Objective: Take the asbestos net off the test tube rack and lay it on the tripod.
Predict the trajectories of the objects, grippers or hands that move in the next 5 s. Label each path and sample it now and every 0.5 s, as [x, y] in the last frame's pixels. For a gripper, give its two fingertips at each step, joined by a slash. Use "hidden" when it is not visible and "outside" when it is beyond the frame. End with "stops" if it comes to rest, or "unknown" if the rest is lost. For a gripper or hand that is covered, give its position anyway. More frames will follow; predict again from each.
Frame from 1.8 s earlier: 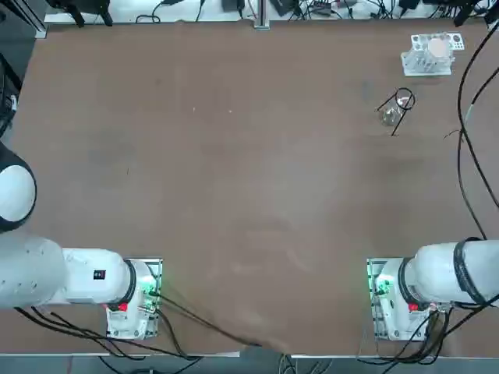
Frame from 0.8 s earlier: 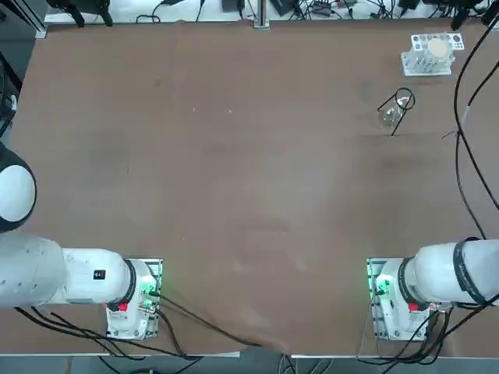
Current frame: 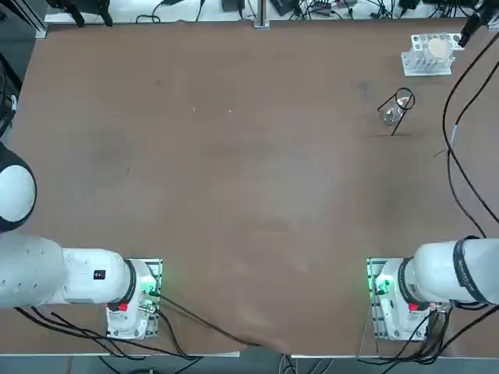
right gripper: [461, 45]/[490, 28] [468, 63]/[490, 39] [464, 66]/[479, 42] [455, 80]/[465, 53] [451, 79]/[460, 50] [447, 78]/[455, 49] [444, 77]/[451, 48] [440, 75]/[447, 47] [437, 75]/[444, 47] [437, 69]/[442, 50] [440, 58]/[442, 54]

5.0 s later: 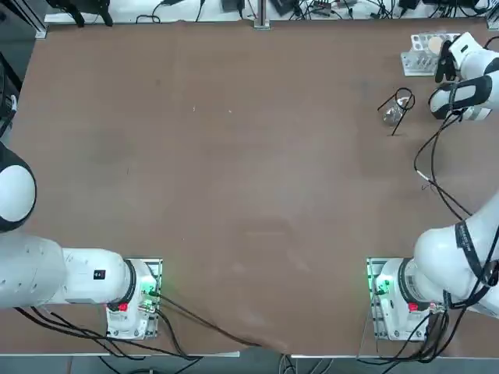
square asbestos net with white centre: [438, 45] [448, 37] [469, 24] hidden hidden hidden hidden hidden hidden hidden hidden
right gripper: [440, 58]/[442, 54] [450, 49]/[452, 45] [469, 34]/[471, 30] [485, 14]/[487, 10] outside outside outside outside outside outside [393, 72]/[394, 69]

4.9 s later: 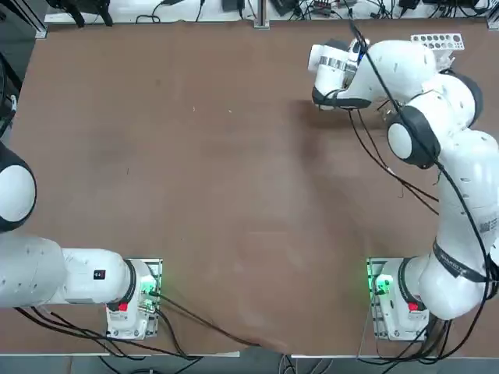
right gripper: [393, 69]/[394, 66] [393, 81]/[393, 78] [392, 91]/[393, 88] [392, 95]/[393, 92] [393, 97]/[394, 93] [393, 98]/[394, 94] [392, 102]/[396, 91] [390, 105]/[398, 86] [390, 106]/[398, 84] [385, 100]/[394, 78] outside

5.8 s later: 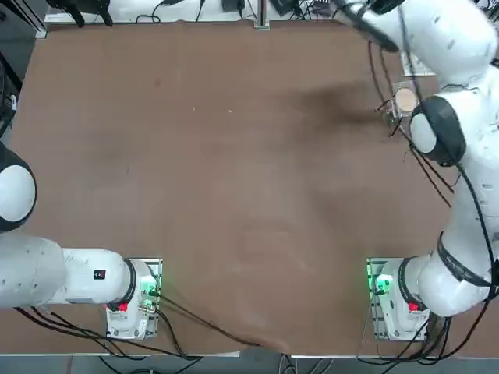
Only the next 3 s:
right gripper: outside outside [435, 19]/[465, 11] [440, 20]/[470, 14] [442, 35]/[472, 27] [443, 37]/[474, 30] [441, 28]/[472, 25]

